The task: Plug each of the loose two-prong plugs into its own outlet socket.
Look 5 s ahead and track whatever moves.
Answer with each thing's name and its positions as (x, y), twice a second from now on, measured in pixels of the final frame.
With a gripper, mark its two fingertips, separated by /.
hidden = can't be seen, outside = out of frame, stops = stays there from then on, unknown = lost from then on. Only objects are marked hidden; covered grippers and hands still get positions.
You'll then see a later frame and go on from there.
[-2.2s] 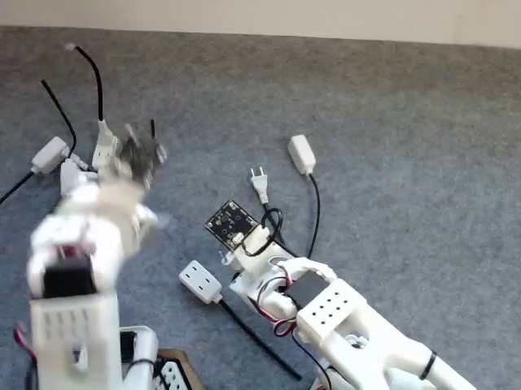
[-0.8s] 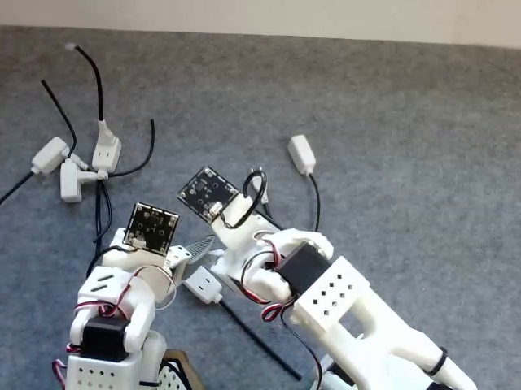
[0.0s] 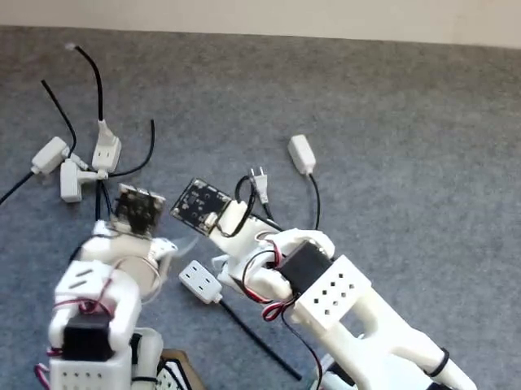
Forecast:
white two-prong plug with black cord: (225, 261) (218, 280) hidden hidden hidden hidden hidden (198, 239) (235, 242) (240, 259) hidden
left gripper: (145, 244)/(199, 236) (75, 172)/(138, 167) (20, 175)/(69, 154) (20, 177)/(70, 158) (18, 180)/(66, 160) (18, 180)/(65, 161) (18, 180)/(65, 161) (18, 180)/(65, 161) (54, 173)/(107, 169) (67, 172)/(120, 179) (55, 176)/(107, 181)
right gripper: (224, 268)/(232, 254) (219, 285)/(224, 271) (200, 270)/(204, 255) (194, 266)/(196, 252) (197, 273)/(198, 259) (198, 277)/(199, 263) (200, 270)/(201, 255) (199, 251)/(204, 237) (234, 250)/(242, 236) (239, 266)/(247, 253) (236, 272)/(244, 259)

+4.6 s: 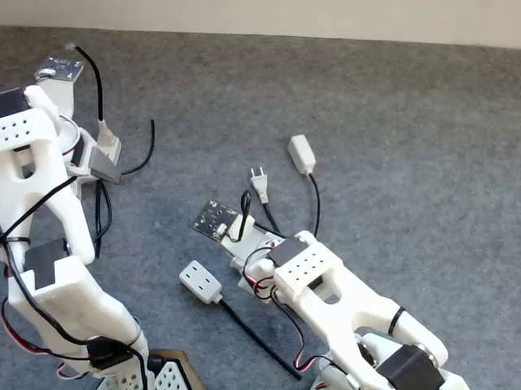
white two-prong plug with black cord: (239, 263) hidden hidden hidden hidden hidden hidden (216, 242) (219, 254) (218, 247) (223, 255)
left gripper: (68, 172)/(121, 181) (52, 176)/(104, 181) (46, 178)/(97, 181) (43, 179)/(93, 183) (42, 179)/(92, 183) (64, 182)/(115, 187) (91, 187)/(143, 193) (118, 191)/(172, 199) (154, 230)/(207, 238) (159, 240)/(211, 238) (161, 241)/(209, 248)
right gripper: (238, 270)/(246, 257) (236, 272)/(244, 259) (234, 274)/(242, 261) (232, 274)/(241, 261) (233, 276)/(242, 263) (228, 270)/(238, 256) (223, 261)/(233, 248) (217, 253)/(227, 239) (219, 263)/(229, 250) (218, 257)/(228, 244) (221, 263)/(232, 251)

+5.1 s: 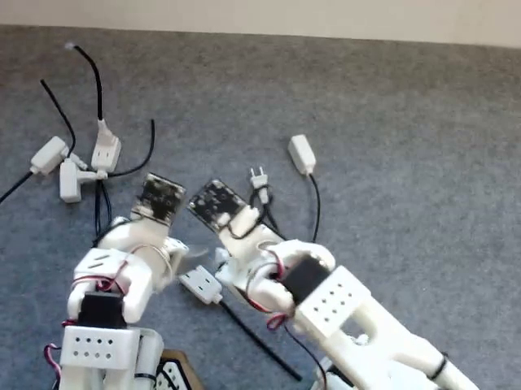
white three-outlet socket with black cord: (201, 283) (201, 283) (201, 283) (201, 283) (201, 283) (201, 283) (199, 280) (199, 278) (205, 275) (211, 271) (217, 267)
white two-prong plug with black cord: (225, 258) hidden hidden hidden hidden hidden hidden hidden hidden hidden (219, 278)
left gripper: (161, 241)/(208, 251) (69, 180)/(129, 174) (20, 172)/(72, 146) (18, 171)/(69, 145) (18, 171)/(69, 145) (18, 171)/(68, 146) (18, 171)/(68, 146) (18, 171)/(68, 146) (37, 172)/(81, 164) (61, 173)/(98, 187) (85, 175)/(116, 210)
right gripper: (222, 265)/(233, 253) (238, 237)/(252, 230) (217, 258)/(232, 255) (204, 268)/(218, 264) (198, 275)/(212, 270) (193, 280)/(207, 274) (194, 275)/(208, 270) (195, 279)/(209, 274) (230, 257)/(254, 246) (273, 228)/(309, 210) (316, 199)/(365, 174)

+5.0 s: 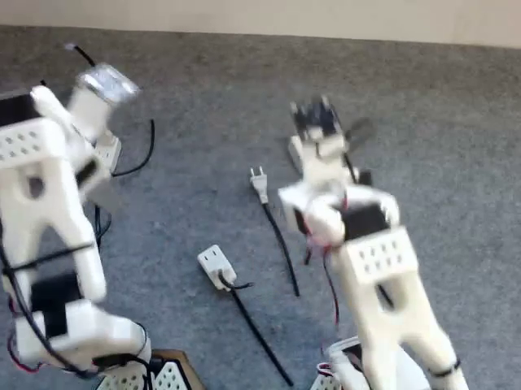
white three-outlet socket with black cord: (217, 267) (217, 267) (217, 268) (216, 269) (175, 230) (110, 213) (39, 202) (64, 222) (71, 224) stops
white two-prong plug with black cord: (219, 278) (219, 278) (219, 278) (219, 277) hidden hidden (41, 188) (91, 227) stops
left gripper: (85, 175)/(116, 210) (179, 215)/(175, 260) (217, 252)/(200, 285) (220, 262)/(204, 292) (178, 218)/(171, 251) (107, 202)/(113, 232) (29, 192)/(49, 219) (53, 174)/(90, 205) (195, 147)/(201, 168) (189, 142)/(211, 159) (107, 163)/(137, 174)
right gripper: (316, 199)/(365, 174) (316, 258)/(366, 240) (316, 258)/(365, 239) (316, 258)/(365, 237) (316, 258)/(365, 237) (316, 258)/(365, 237) (316, 258)/(365, 237) (356, 248)/(407, 243) (370, 249)/(417, 255) (364, 242)/(410, 240) (336, 211)/(376, 206)

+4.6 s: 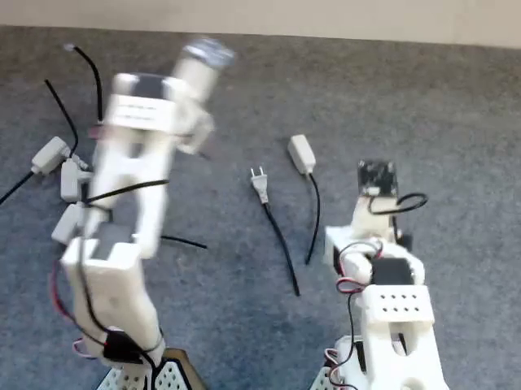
white three-outlet socket with black cord: (302, 155) (302, 155) (302, 155) (299, 160) (296, 164) (283, 193) (264, 272) (250, 294) (240, 273) (227, 279) (219, 274)
left gripper: (179, 142)/(208, 158) (90, 169)/(119, 178) (0, 195)/(31, 197) (0, 198)/(28, 199) (0, 200)/(26, 202) (0, 202)/(23, 207) (0, 202)/(27, 212) stops
right gripper: (362, 240)/(408, 236) (329, 204)/(368, 198) (296, 169)/(327, 161) (292, 169)/(319, 162) (287, 170)/(311, 162) (273, 198)/(294, 187) (254, 279)/(267, 262) (240, 301)/(251, 282) (230, 279)/(243, 261) (221, 286)/(234, 266) (219, 278)/(235, 256)

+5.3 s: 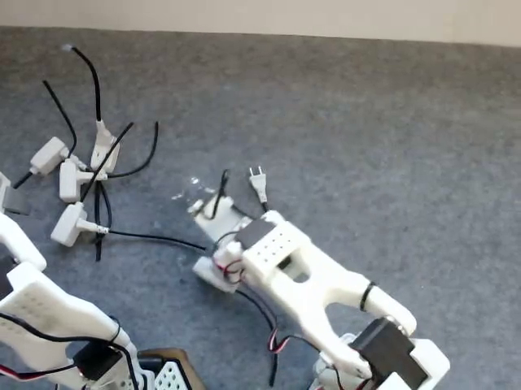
white three-outlet socket with black cord: (216, 275) (205, 284) (195, 293) (189, 298) stops
white two-prong plug with black cord: (260, 186) (260, 186) (260, 186) (262, 186) (264, 190) (262, 205) (257, 205) (254, 208) (234, 225) (254, 241) (270, 241)
left gripper: (0, 202)/(29, 214) (0, 202)/(29, 214) (0, 202)/(29, 214) (0, 202)/(29, 214) (0, 202)/(29, 214) (0, 202)/(29, 214) (0, 202)/(29, 214) (6, 198)/(38, 212) (40, 181)/(82, 204) (98, 178)/(127, 219) (160, 246)/(154, 299)
right gripper: (221, 275)/(242, 251) (231, 250)/(253, 230) (241, 226)/(264, 209) (251, 205)/(271, 193) (258, 196)/(272, 188) (256, 208)/(269, 200) (250, 209)/(263, 200) (248, 212)/(261, 203) (229, 231)/(241, 220) (252, 248)/(262, 236) (268, 249)/(278, 236)

